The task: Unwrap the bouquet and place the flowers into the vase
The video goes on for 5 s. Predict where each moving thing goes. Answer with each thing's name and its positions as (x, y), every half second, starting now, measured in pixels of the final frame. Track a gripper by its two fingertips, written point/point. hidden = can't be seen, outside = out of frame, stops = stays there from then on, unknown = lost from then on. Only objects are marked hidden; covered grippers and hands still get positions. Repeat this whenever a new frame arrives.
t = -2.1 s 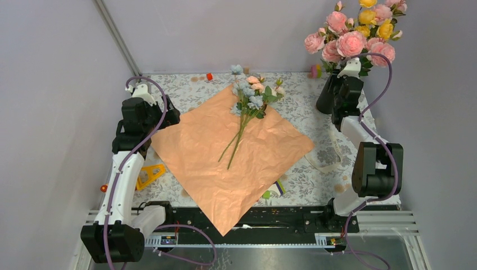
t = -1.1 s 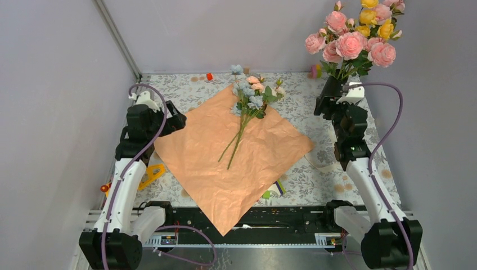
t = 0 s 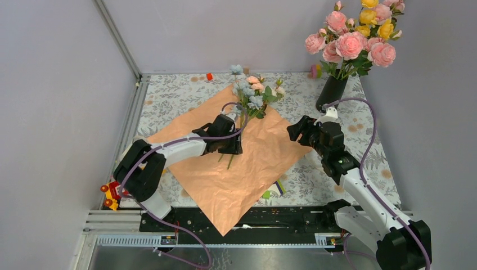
blue flower stem: (244, 105) (244, 105) (244, 105) (244, 104) (244, 103) (245, 105) (246, 106) (247, 105) (248, 104) (253, 98) (283, 89)
robot's left gripper: (233, 150)/(241, 151) (232, 149)/(237, 149) (234, 150)/(235, 150) (234, 149)/(235, 149) (235, 142)/(236, 142) (234, 140)/(234, 140) (233, 137)/(234, 137) (231, 136)/(232, 136) (232, 139)/(232, 139) (232, 140)/(235, 140) (217, 124)/(232, 126)
robot's right gripper: (288, 127)/(300, 129) (287, 128)/(299, 131) (287, 129)/(299, 131) (287, 129)/(299, 131) (284, 130)/(297, 132) (267, 125)/(275, 130) (242, 114)/(249, 122) (236, 110)/(242, 118) (240, 110)/(243, 114) (243, 109)/(243, 109) (271, 108)/(271, 108)

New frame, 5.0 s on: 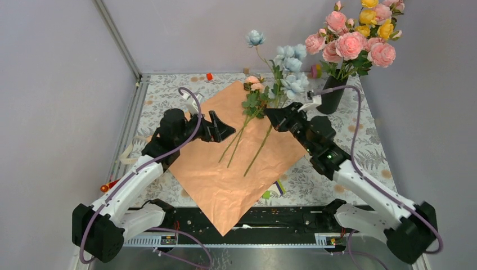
blue flower stem: (279, 91) (326, 70) (358, 46) (367, 36) (368, 37) (368, 38) (368, 39) (366, 44) (363, 46) (358, 49) (356, 51)
robot's left gripper: (221, 127)/(235, 129) (188, 106)/(206, 108) (166, 112)/(187, 108) (161, 113)/(182, 107) stops
robot's right gripper: (266, 109)/(266, 109) (308, 97)/(308, 97) (341, 65)/(341, 65) (364, 31)/(364, 31) (370, 27)/(370, 27) (367, 35)/(367, 35) (362, 42)/(362, 42) (356, 48)/(356, 48) (353, 53)/(353, 53) (347, 61)/(347, 61) (344, 63)/(347, 63)

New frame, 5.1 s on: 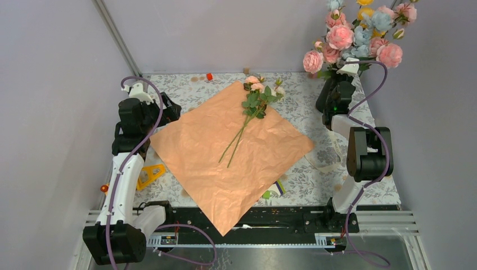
robot's left gripper: (160, 113)/(180, 106) (160, 113)/(180, 107) (161, 114)/(180, 107) (163, 114)/(182, 108) (196, 130)/(214, 127) (219, 141)/(233, 141) (229, 133)/(238, 135) (232, 134)/(237, 136) (235, 133)/(239, 135) stops
robot's right gripper: (343, 63)/(347, 64) (339, 66)/(349, 68) (325, 76)/(344, 79) (328, 85)/(348, 88) (313, 100)/(333, 103) (299, 118)/(314, 121) (296, 123)/(310, 126) (294, 126)/(308, 128) stops

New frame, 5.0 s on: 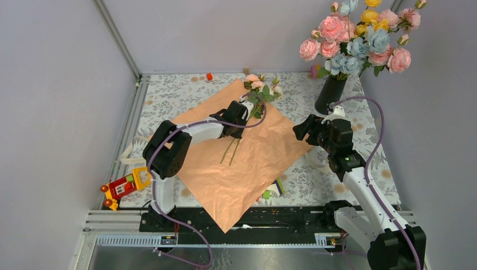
cream white rose stem: (255, 113) (249, 100) (257, 87) (267, 87) (268, 87) (270, 87) (297, 74) (322, 57) (346, 40) (346, 41) (344, 44)
robot's left gripper: (238, 133)/(239, 133) (234, 123)/(235, 123) (242, 123)/(242, 123) (251, 130)/(252, 130) (252, 133)/(252, 133) (246, 132)/(256, 137) (210, 117)/(228, 120) (164, 112)/(186, 110) (153, 115)/(176, 111) (148, 116)/(172, 111) (147, 116)/(171, 111)
robot's right gripper: (294, 127)/(307, 130) (290, 127)/(304, 130) (272, 117)/(280, 120) (254, 100)/(260, 101) (252, 99)/(253, 99) (254, 99)/(255, 99) (297, 82)/(298, 82) (341, 48)/(343, 48) (346, 34)/(348, 34) (349, 29)/(350, 29) (346, 31)/(347, 31)

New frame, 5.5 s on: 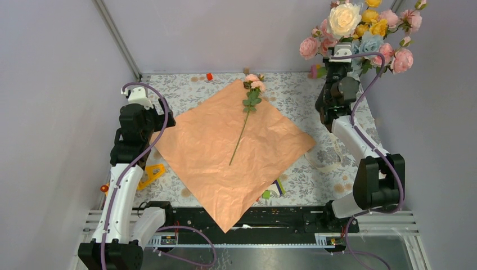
cream white rose stem: (342, 46) (342, 48) (341, 49) (342, 51) (344, 52) (344, 55) stops
robot's left gripper: (147, 116)/(171, 111) (147, 116)/(171, 111) (148, 116)/(171, 111) (148, 116)/(171, 112) (148, 116)/(172, 112) (148, 116)/(171, 111) (149, 116)/(172, 111) (149, 116)/(172, 111) (151, 116)/(174, 111) (176, 122)/(197, 118) (219, 137)/(237, 137)
robot's right gripper: (343, 41)/(344, 41) (342, 44)/(343, 44) (340, 47)/(341, 47) (340, 50)/(341, 50) (342, 51)/(343, 51) (343, 61)/(344, 62) (340, 66)/(347, 67) (338, 70)/(352, 71) (339, 78)/(363, 80) (321, 99)/(341, 102) (289, 132)/(303, 134)

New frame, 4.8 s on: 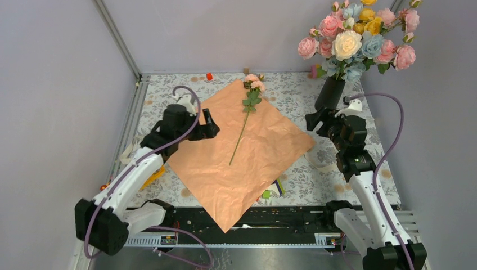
peach rose stem: (249, 110) (249, 110) (249, 110) (249, 110) (246, 111) (245, 106) (251, 93) (256, 93) (256, 93) (259, 89) (261, 85)
robot's left gripper: (199, 130)/(219, 128) (230, 131)/(247, 133) (238, 136)/(247, 138) (237, 139)/(241, 140) (239, 139)/(240, 139) (236, 132)/(236, 132) (243, 138)/(244, 138) (243, 140)/(243, 140) (241, 143)/(241, 143) (240, 145)/(240, 146) (225, 138)/(241, 142)
robot's right gripper: (306, 115)/(322, 118) (286, 138)/(299, 140) (288, 138)/(302, 141) (288, 140)/(302, 142) (288, 140)/(302, 142) (287, 138)/(301, 140) (269, 120)/(279, 123) (251, 107)/(259, 110) (244, 92)/(249, 95) (246, 93)/(246, 93) (254, 93)/(254, 93)

